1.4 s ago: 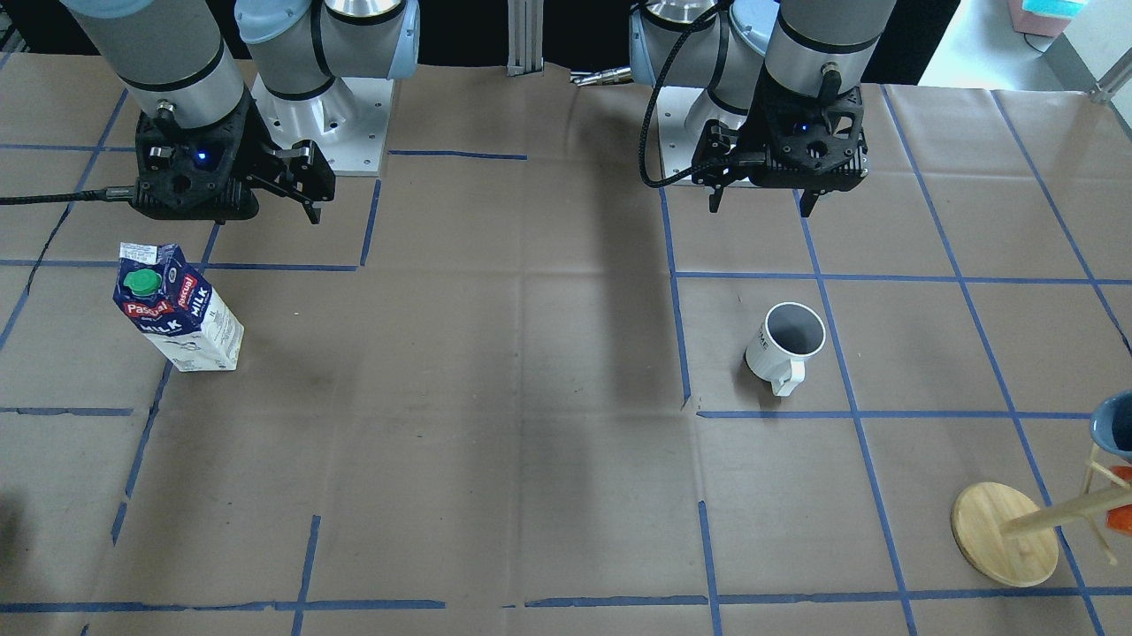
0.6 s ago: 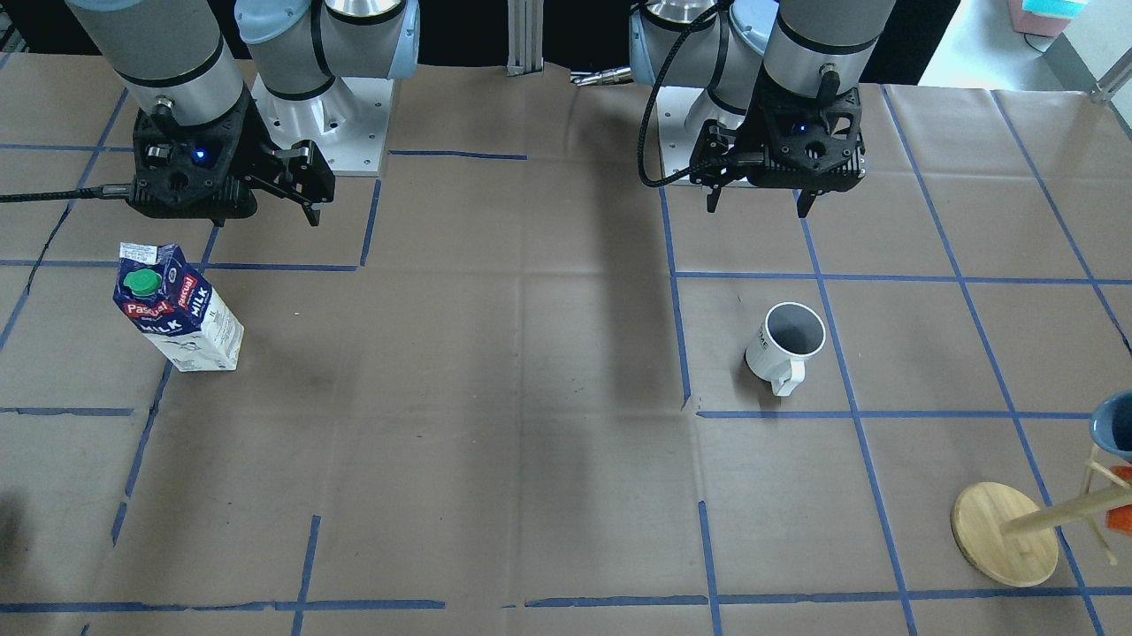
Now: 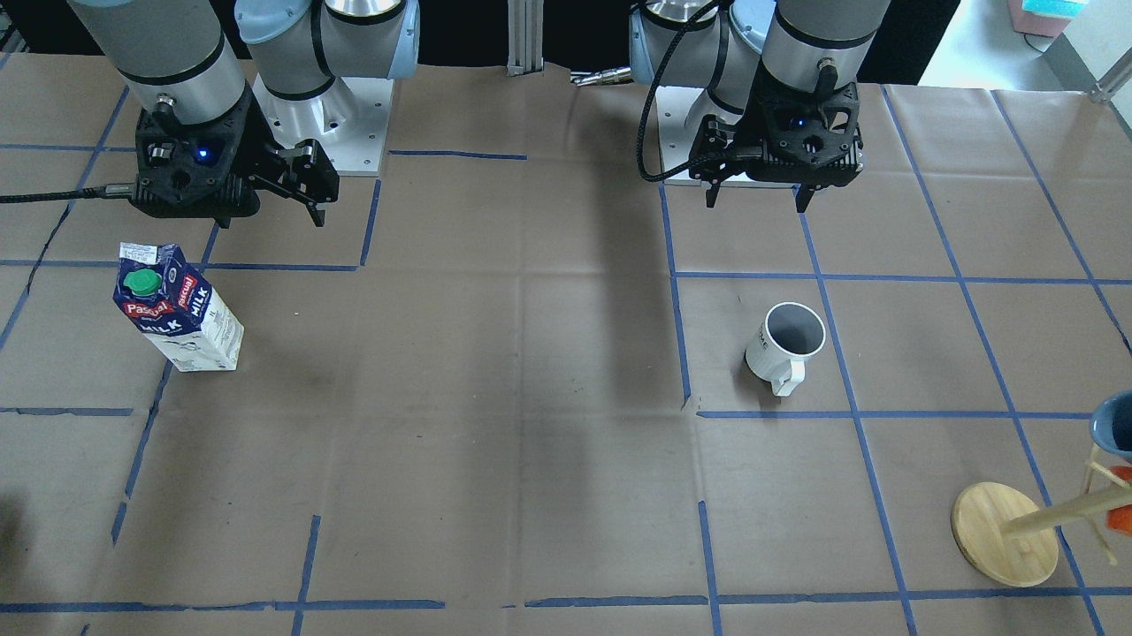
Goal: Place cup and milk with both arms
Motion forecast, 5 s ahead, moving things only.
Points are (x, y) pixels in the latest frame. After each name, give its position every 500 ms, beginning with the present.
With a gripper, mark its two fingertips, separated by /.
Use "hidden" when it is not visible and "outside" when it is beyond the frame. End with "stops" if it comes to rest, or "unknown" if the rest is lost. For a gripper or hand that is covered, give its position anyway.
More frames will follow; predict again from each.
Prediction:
white mug: (785, 346) (785, 346) (785, 346) (785, 346) (785, 346) (785, 346) (785, 346) (784, 346) (778, 355) (767, 375) (756, 395)
robot's left gripper: (794, 207)/(713, 202) (799, 213)/(719, 206) (848, 251)/(772, 247) (872, 303)/(802, 298) (851, 329)/(786, 323) (848, 332)/(786, 328) (842, 333)/(783, 330) (822, 339)/(788, 338) (812, 345)/(810, 345) (818, 360)/(815, 360) (772, 399)/(769, 399)

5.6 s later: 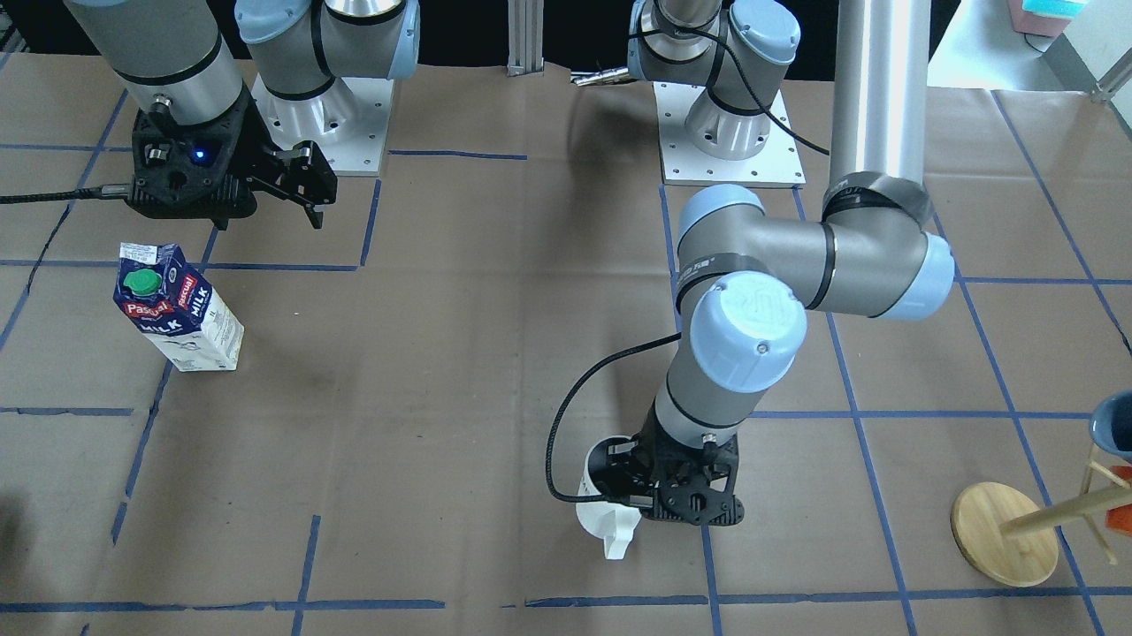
white mug: (612, 496) (591, 514) (581, 518) (571, 520) stops
robot's left gripper: (653, 484)/(650, 483) (625, 509)/(622, 509) (611, 510)/(608, 509) (599, 507)/(596, 506) (622, 506)/(575, 500) (669, 421)/(589, 412) (719, 260)/(633, 244) (744, 208)/(660, 192) stops
robot's right gripper: (315, 223)/(229, 223) (316, 223)/(230, 223) (317, 223)/(231, 223) (315, 224)/(229, 224) (306, 228)/(219, 229) (213, 231)/(123, 236) (126, 224)/(37, 232) (163, 245)/(83, 250) (176, 262)/(100, 266) (189, 279)/(115, 283) (190, 284)/(123, 286)

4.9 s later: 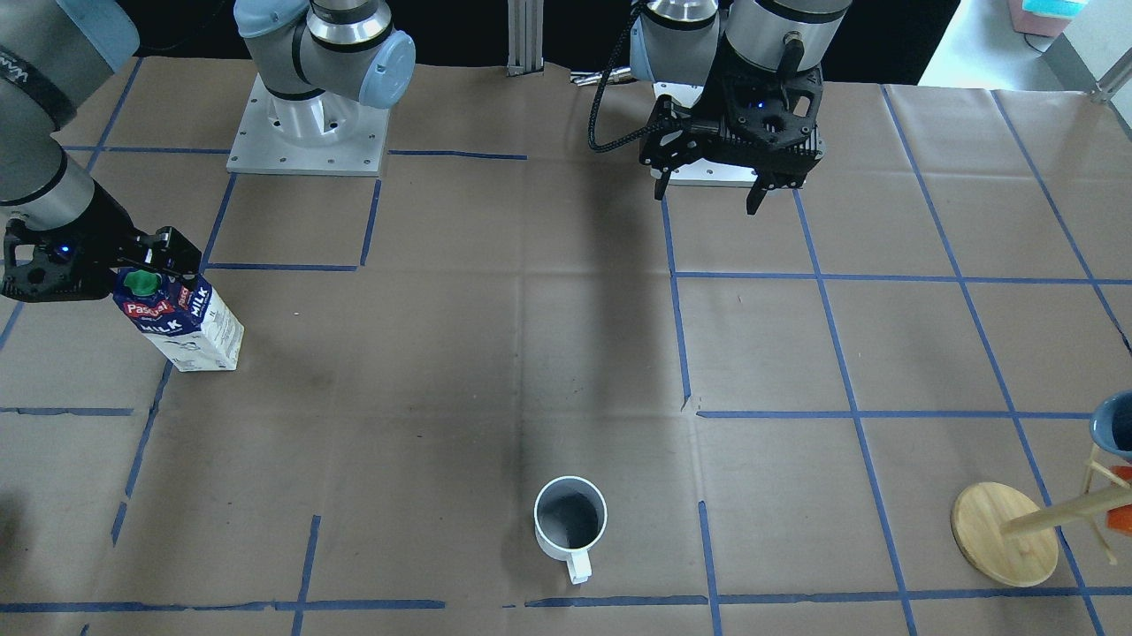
blue and white milk carton: (179, 311) (159, 313) (139, 315) (171, 350) (258, 418) (345, 453) (433, 480) (493, 498) stops
robot's right gripper: (192, 283)/(120, 286) (180, 288)/(136, 289) (154, 287)/(104, 288) (153, 309)/(96, 312) (308, 412)/(250, 414) (475, 468)/(421, 470) (506, 478)/(452, 480) (510, 487)/(447, 486) (503, 482)/(417, 477) (434, 379)/(339, 377) (315, 253)/(223, 252)

